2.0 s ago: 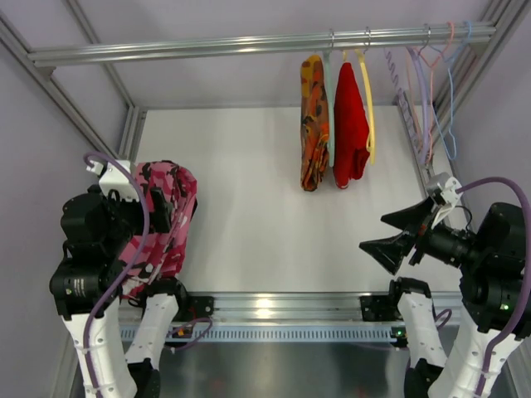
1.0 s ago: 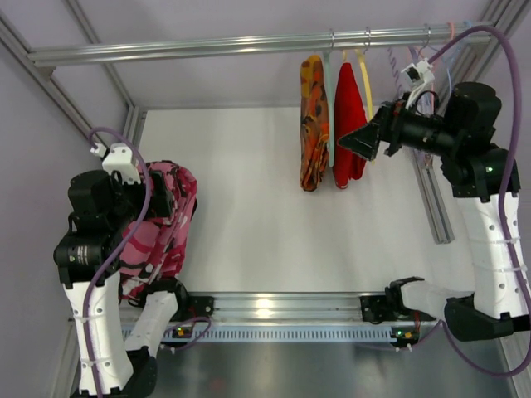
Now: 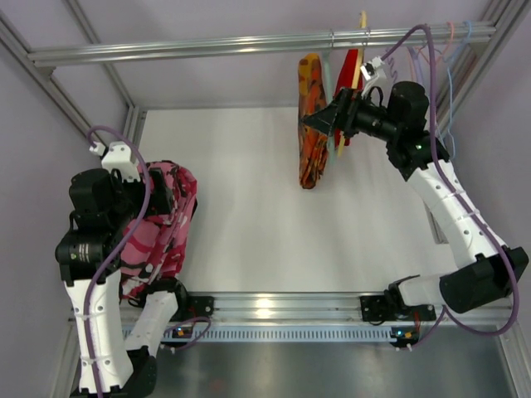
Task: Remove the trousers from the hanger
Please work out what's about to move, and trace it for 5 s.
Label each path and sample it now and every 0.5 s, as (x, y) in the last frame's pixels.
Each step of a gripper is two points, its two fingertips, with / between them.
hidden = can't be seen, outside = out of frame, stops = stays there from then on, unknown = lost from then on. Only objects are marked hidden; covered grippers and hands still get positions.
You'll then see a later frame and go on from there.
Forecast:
orange camouflage trousers: (312, 121) (313, 129) (309, 149) (317, 161) (319, 157) (315, 156) (306, 160) (287, 158) (291, 156) stops
mint green hanger: (329, 99) (325, 104) (324, 104) (325, 100) (329, 90) (327, 93) (319, 114) (293, 117) (289, 110) stops
robot's left gripper: (133, 196)/(169, 197) (134, 197)/(170, 197) (136, 196)/(172, 196) (137, 196)/(172, 196) (137, 196)/(173, 196) (145, 187)/(179, 192) (180, 171)/(207, 185) (228, 147)/(249, 172) (273, 152)/(292, 182) (273, 147)/(292, 168) (275, 146)/(291, 161)
robot's right gripper: (304, 120)/(322, 120) (303, 116)/(307, 122) (306, 113)/(306, 115) (307, 107)/(307, 108) (310, 94)/(311, 95) (310, 99)/(310, 100) (301, 139)/(301, 140) (274, 137)/(274, 138) (268, 126)/(268, 127) stops

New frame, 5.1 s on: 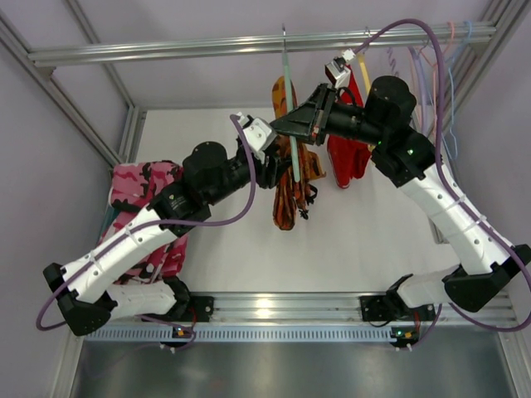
orange camouflage trousers: (293, 156) (288, 154) (272, 153) (251, 122) (161, 122) (89, 218) (96, 237) (137, 217) (148, 214) stops
mint green hanger: (290, 108) (295, 114) (302, 128) (302, 149) (307, 168) (311, 180) (316, 179) (326, 170) (361, 163) (409, 167) (392, 160)
robot's left gripper: (277, 147)/(291, 161) (285, 155)/(285, 155) (262, 128)/(263, 128) (212, 65)/(212, 65) (96, 82)/(96, 82) (18, 192)/(19, 191) (78, 204)/(79, 203) (148, 178)/(158, 178) (146, 165)/(179, 171) (146, 156)/(181, 165) (145, 157)/(180, 166)
robot's right gripper: (270, 126)/(270, 127) (275, 136)/(276, 137) (291, 164)/(291, 164) (294, 182)/(294, 182) (300, 201)/(300, 200) (311, 220)/(311, 220) (314, 225)/(315, 225) (322, 217)/(323, 216) (353, 229)/(353, 228) (382, 245)/(383, 244) (362, 199)/(363, 199)

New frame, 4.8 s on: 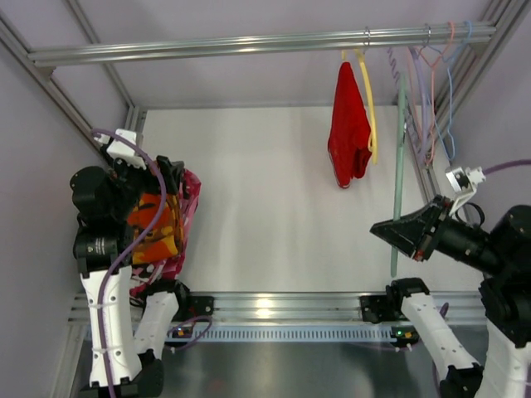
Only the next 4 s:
mint green hanger: (399, 171) (381, 143) (404, 114) (412, 102) (407, 98) (402, 96) (398, 98) (396, 99) (390, 98)
robot's left gripper: (147, 157)/(181, 166) (143, 158)/(179, 167) (143, 157)/(179, 167) (143, 158)/(179, 167) (143, 161)/(179, 170) (143, 162)/(179, 170) (144, 164)/(179, 171) (144, 165)/(179, 172) (146, 172)/(181, 178)
robot's right gripper: (372, 223)/(373, 222) (361, 173)/(361, 173) (391, 119)/(391, 119) (393, 112)/(392, 113) (388, 113)/(387, 114) (386, 102)/(386, 103) (388, 94)/(384, 113) (400, 102)/(404, 122) (398, 125)/(416, 134)

